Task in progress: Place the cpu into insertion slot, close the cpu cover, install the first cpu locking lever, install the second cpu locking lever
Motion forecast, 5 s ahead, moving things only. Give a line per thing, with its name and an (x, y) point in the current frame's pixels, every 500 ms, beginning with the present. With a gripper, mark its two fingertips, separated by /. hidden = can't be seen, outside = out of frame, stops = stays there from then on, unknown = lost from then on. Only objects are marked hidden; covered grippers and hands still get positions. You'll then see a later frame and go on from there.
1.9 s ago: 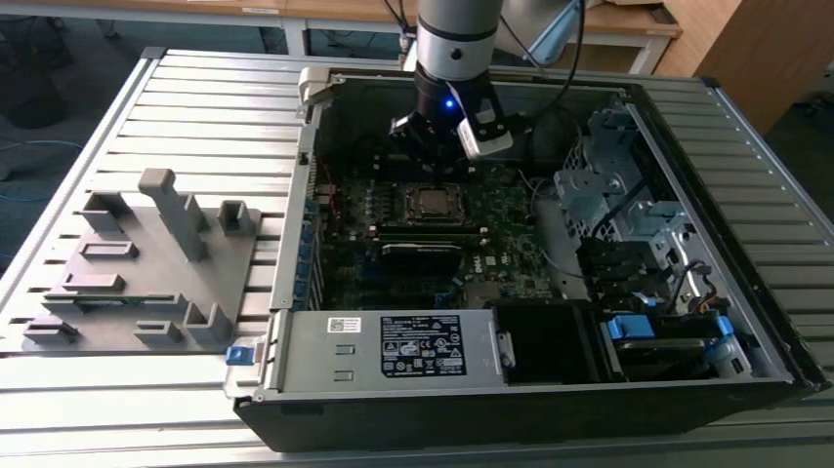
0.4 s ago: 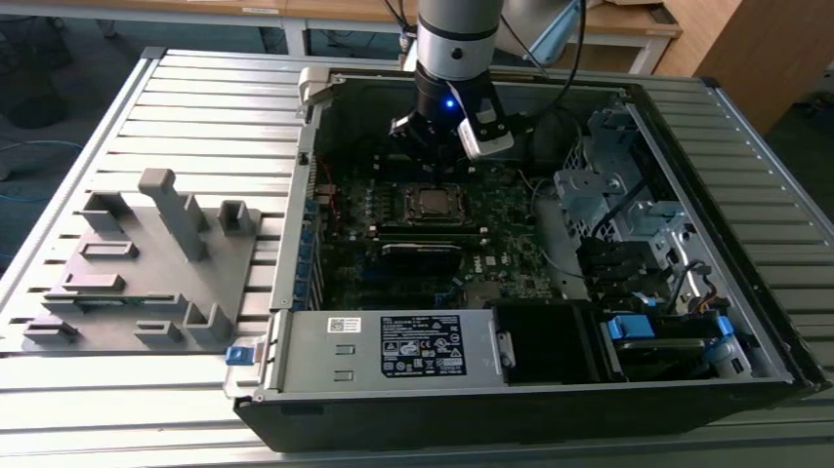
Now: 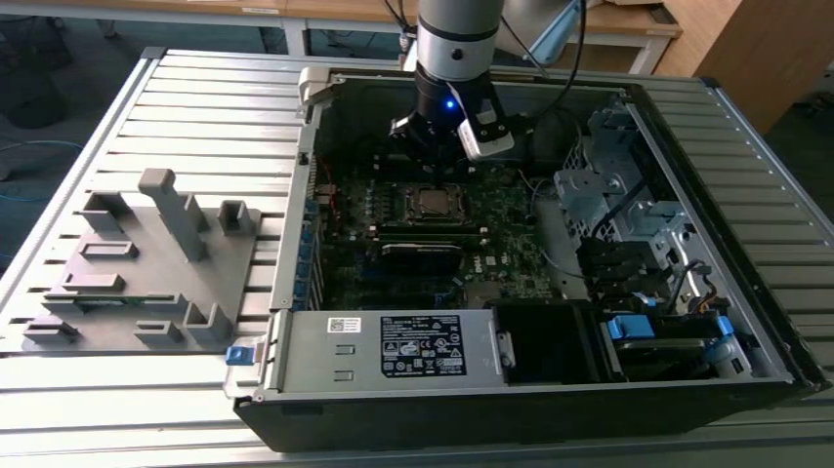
gripper: (439, 183)/(438, 183) (439, 184)/(439, 184) (439, 185)/(439, 185) (439, 186)/(439, 186) (440, 189)/(439, 189) (440, 193)/(440, 193) (441, 197)/(440, 197) (441, 200)/(441, 199) (441, 202)/(441, 202) stops

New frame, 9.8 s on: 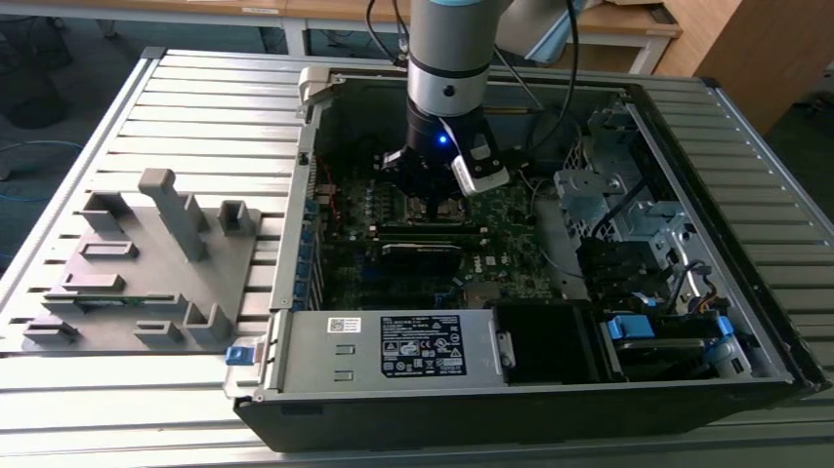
gripper: (434, 216)/(434, 216) (433, 216)/(433, 216) (428, 216)/(428, 216) (427, 217)/(427, 217) (425, 218)/(425, 218) (421, 220)/(421, 220) (419, 222)/(418, 222) stops

